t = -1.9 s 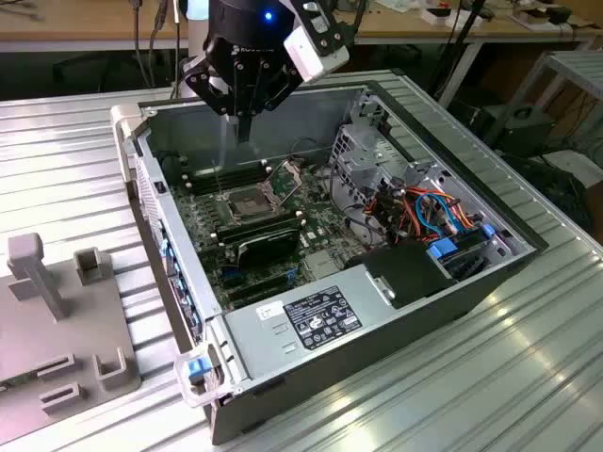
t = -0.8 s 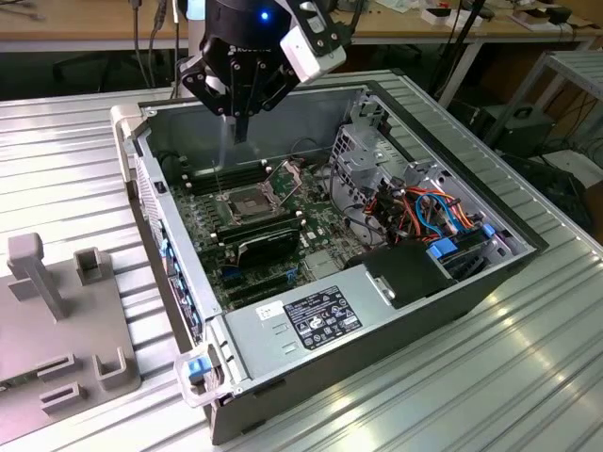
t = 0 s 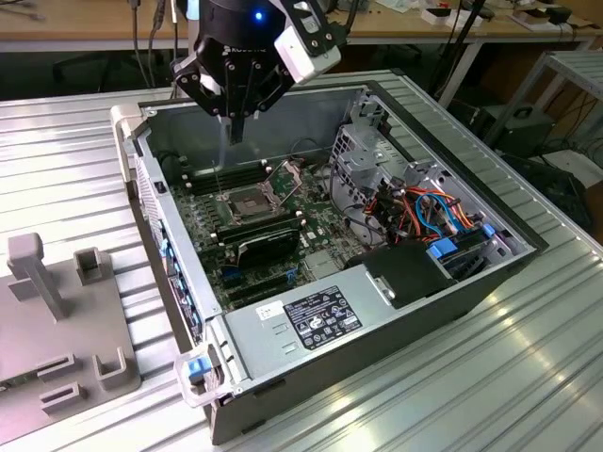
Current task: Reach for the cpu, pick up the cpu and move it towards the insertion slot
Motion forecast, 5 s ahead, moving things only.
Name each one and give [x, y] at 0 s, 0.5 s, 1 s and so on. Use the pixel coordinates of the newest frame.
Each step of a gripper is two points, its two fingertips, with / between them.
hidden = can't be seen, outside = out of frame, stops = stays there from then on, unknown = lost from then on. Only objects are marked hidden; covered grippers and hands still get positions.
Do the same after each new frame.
gripper: [235, 145]/[235, 145] [231, 146]/[231, 146] [227, 147]/[226, 147] [222, 147]/[221, 148] [217, 148]/[217, 148] [213, 149]/[213, 149] [210, 149]/[210, 149] [206, 150]/[205, 150] [203, 150]/[202, 150] [200, 151]/[199, 151] [197, 151]/[196, 152]

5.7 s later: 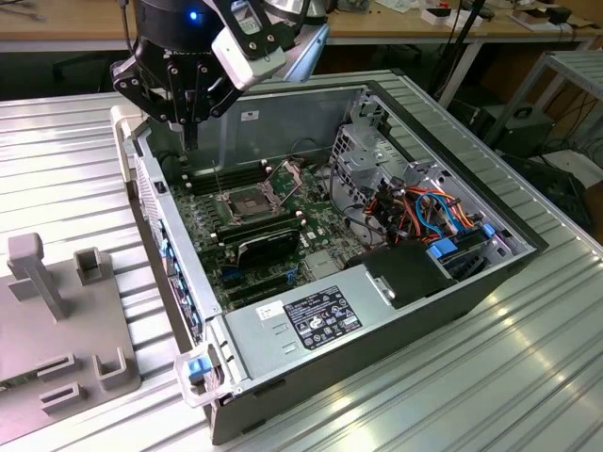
gripper: [192, 152]/[192, 152] [189, 153]/[189, 153] [187, 153]/[186, 153] [183, 154]/[182, 154] [179, 154]/[179, 154] [175, 155]/[175, 155] [172, 155]/[172, 155] [169, 156]/[168, 156] [166, 156]/[166, 156] stops

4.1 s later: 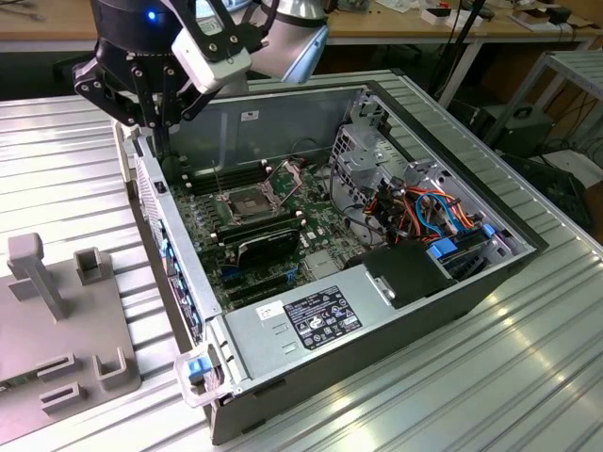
gripper: [166, 156]/[165, 156] [164, 157]/[164, 157] [163, 157]/[162, 157] [161, 157]/[161, 157] [159, 157]/[159, 157] [157, 158]/[157, 158] [154, 158]/[154, 158] [153, 158]/[152, 159] [152, 159]/[152, 159] [150, 159]/[149, 159] [146, 160]/[145, 160]

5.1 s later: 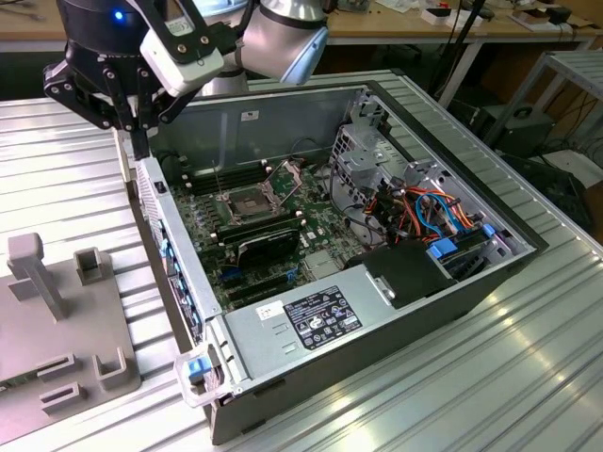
gripper: [145, 160]/[145, 160] [141, 160]/[141, 160] [137, 161]/[136, 161] [133, 162]/[133, 162] [129, 162]/[128, 162] [125, 163]/[124, 163] [122, 163]/[121, 164] [120, 164]/[120, 164] [120, 164]/[119, 164] [117, 164]/[117, 164] [113, 165]/[112, 165]

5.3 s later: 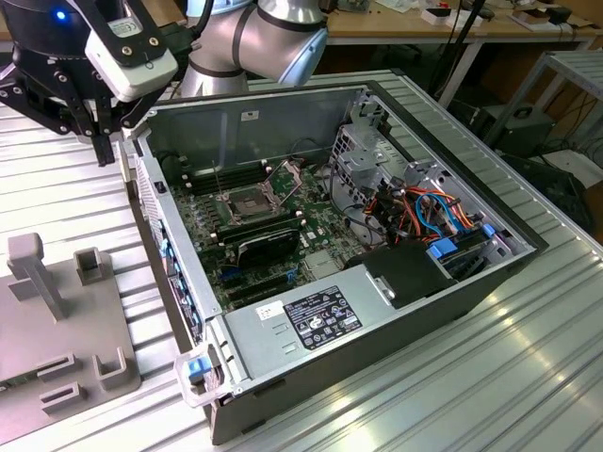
gripper: [110, 165]/[110, 165] [107, 166]/[106, 166] [102, 166]/[102, 167] [98, 167]/[98, 167] [93, 168]/[92, 168] [89, 169]/[88, 169] [84, 169]/[83, 170] [78, 170]/[77, 171] [72, 171]/[72, 171] [67, 172]/[66, 172] [61, 173]/[61, 173]

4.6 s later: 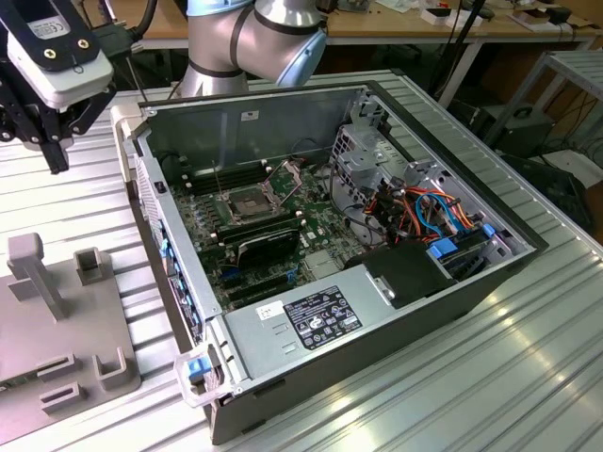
gripper: [66, 172]/[65, 173] [60, 173]/[60, 173] [54, 174]/[54, 174] [48, 175]/[47, 175] [40, 177]/[39, 177] [33, 178]/[32, 178] [22, 179]/[21, 180] [12, 181]/[12, 181] [5, 182]/[5, 182] outside outside

